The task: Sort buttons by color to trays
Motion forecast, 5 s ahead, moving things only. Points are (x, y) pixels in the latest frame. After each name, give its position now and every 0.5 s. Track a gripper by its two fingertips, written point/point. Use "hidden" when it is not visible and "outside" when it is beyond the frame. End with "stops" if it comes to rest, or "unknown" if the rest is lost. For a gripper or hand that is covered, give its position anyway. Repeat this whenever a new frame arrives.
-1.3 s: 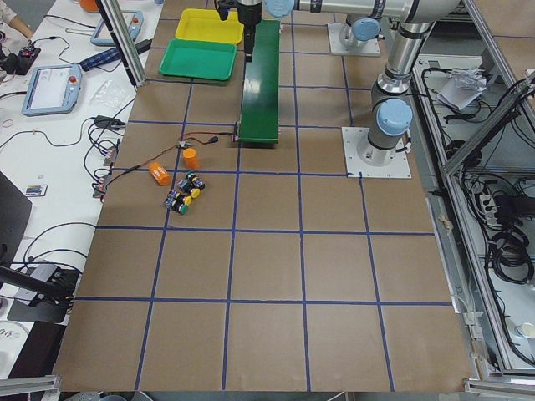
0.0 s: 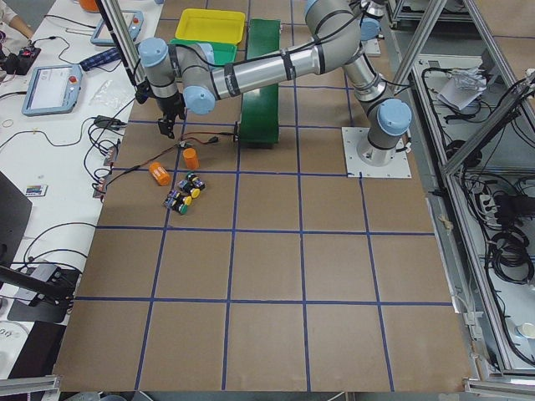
plain orange cylinder: (191, 158) (192, 157) (192, 156) (200, 151) (221, 136) (242, 122) (258, 112) (263, 110) (271, 107) (273, 103) (273, 98)
robot's left gripper: (173, 139)/(183, 121) (176, 157)/(185, 140) (187, 164)/(194, 146) (194, 155)/(198, 145) (226, 127)/(227, 117) (251, 116)/(252, 107) (255, 114)/(256, 106) (251, 112)/(253, 96) (223, 106)/(226, 89) (193, 118)/(198, 100) (166, 150)/(175, 131)

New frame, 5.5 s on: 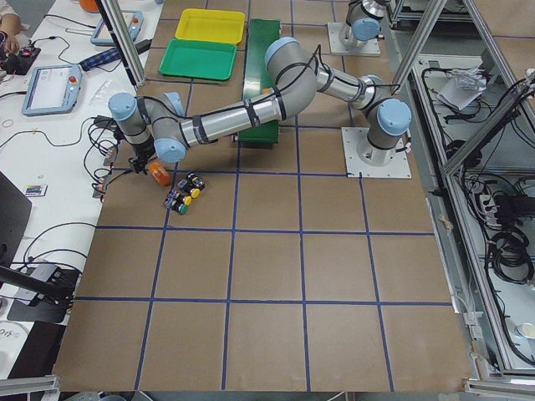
plain orange cylinder: (273, 93) hidden hidden hidden hidden (273, 79) (273, 77) hidden hidden hidden hidden
orange cylinder with white lettering: (160, 174) (166, 161) (172, 148) (189, 136) (213, 123) (238, 110) (254, 112) (261, 112) (266, 110) hidden hidden
robot's left gripper: (147, 173)/(163, 157) (150, 176)/(166, 162) (159, 163)/(168, 154) (185, 118)/(193, 109) (216, 98)/(226, 90) (232, 108)/(242, 101) (249, 110)/(259, 106) (257, 111)/(268, 107) (254, 106)/(273, 100) (233, 104)/(254, 96) (204, 139)/(223, 125)

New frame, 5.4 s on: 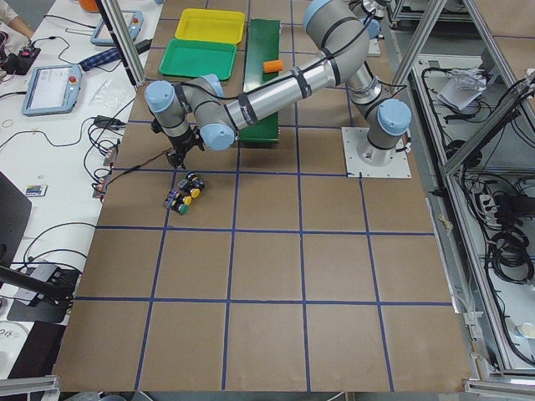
plain orange cylinder: (273, 66) (273, 64) (273, 62) (273, 59) (273, 57) (273, 54) (273, 52) (273, 50) (273, 48) hidden hidden
green push button: (196, 180) (196, 180) (196, 180) (196, 180) (197, 180) (198, 179) (211, 166) (231, 144) (250, 122) (258, 112) (259, 110)
robot's left gripper: (185, 168)/(202, 151) (173, 190)/(187, 171) (181, 191)/(193, 171) (193, 187)/(204, 167) (195, 186)/(205, 167) (197, 185)/(205, 171) (197, 181)/(202, 175) (213, 158)/(216, 150) (250, 126)/(251, 119) (260, 117)/(261, 111) (252, 120)/(256, 103)

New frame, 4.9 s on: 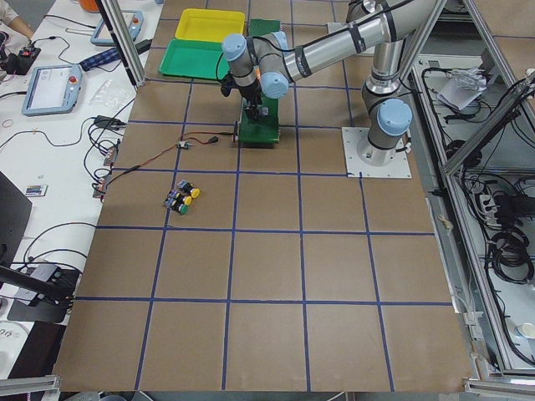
plain orange cylinder: hidden hidden (274, 39) (274, 38) (274, 36) (274, 34) (274, 32) (275, 29) (275, 27) stops
orange cylinder with white lettering: hidden hidden (262, 73) (262, 71) (262, 69) (262, 66) (262, 64) (262, 61) (262, 59) (262, 57) (262, 54)
green push button: (259, 110) hidden hidden hidden hidden (260, 96) (260, 94) (261, 91) (261, 88) (261, 86) (261, 83)
robot's left gripper: (257, 120)/(260, 107) (232, 126)/(237, 107) (202, 157)/(212, 138) (179, 178)/(195, 163) (176, 189)/(192, 173) (178, 188)/(194, 172) (182, 184)/(197, 167) (183, 185)/(197, 168) (180, 188)/(194, 171) stops
robot's right gripper: outside outside outside outside outside outside outside outside stops

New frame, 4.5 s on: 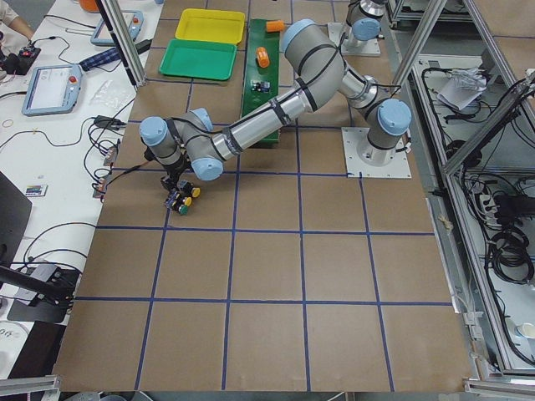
orange cylinder with white lettering: (262, 57) (262, 55) (263, 52) (263, 50) (263, 47) hidden hidden hidden hidden (264, 37) (264, 34)
green push button: (261, 86) (261, 83) (261, 81) hidden hidden hidden hidden hidden hidden (262, 63) (262, 61)
yellow push button: (190, 189) (190, 189) (192, 185) (208, 148) (240, 118) (248, 115) (255, 114) (260, 113) hidden hidden (260, 101)
robot's left gripper: (179, 189)/(193, 172) (180, 190)/(193, 173) (185, 189)/(191, 182) (203, 151)/(207, 143) (235, 123)/(238, 115) (250, 118)/(252, 110) (252, 119)/(254, 107) (226, 116)/(230, 98) (191, 150)/(199, 130) (175, 182)/(185, 162) (175, 191)/(185, 171)
robot's right gripper: (275, 1)/outside (275, 2)/outside (276, 3)/outside (276, 4)/outside (274, 7)/outside (268, 11)/(270, 1) (265, 28)/(267, 18) (262, 41)/(265, 29) (262, 54)/(265, 43) (259, 59)/(262, 47) (260, 64)/(263, 52)

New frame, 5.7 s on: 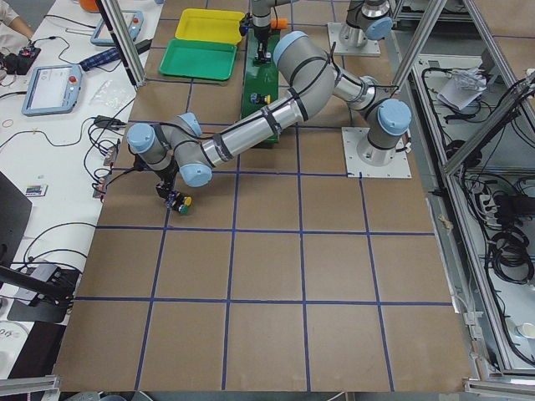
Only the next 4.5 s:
orange cylinder with white lettering: (264, 31) (264, 28) (264, 26) (264, 24) (264, 22) (264, 20) (264, 18) (264, 16) (261, 15) (257, 15)
green push button: (262, 58) (241, 43) (224, 36) (214, 43) (212, 56) hidden hidden hidden hidden hidden
yellow push button: (260, 99) (260, 95) (261, 93) (261, 90) (262, 87) hidden hidden hidden hidden hidden
yellow push button: (181, 198) (184, 194) (186, 191) (186, 192) (186, 193) (207, 166) (229, 137) (251, 109) (252, 111) (254, 114)
robot's left gripper: (174, 193)/(184, 174) (180, 182)/(187, 161) (183, 177)/(188, 156) (177, 190)/(184, 169) (178, 196)/(185, 175) (187, 184)/(190, 174) (214, 138)/(215, 128) (246, 115)/(247, 106) (250, 121)/(251, 112) (249, 120)/(250, 105)
robot's right gripper: (264, 62)/(265, 57) (247, 49)/(249, 44) (224, 42)/(226, 37) (215, 47)/(217, 41) (212, 49)/(216, 41) (220, 33)/(226, 22) (237, 15)/(243, 4) (244, 14)/(250, 2) (247, 15)/(253, 3) (249, 17)/(254, 5)

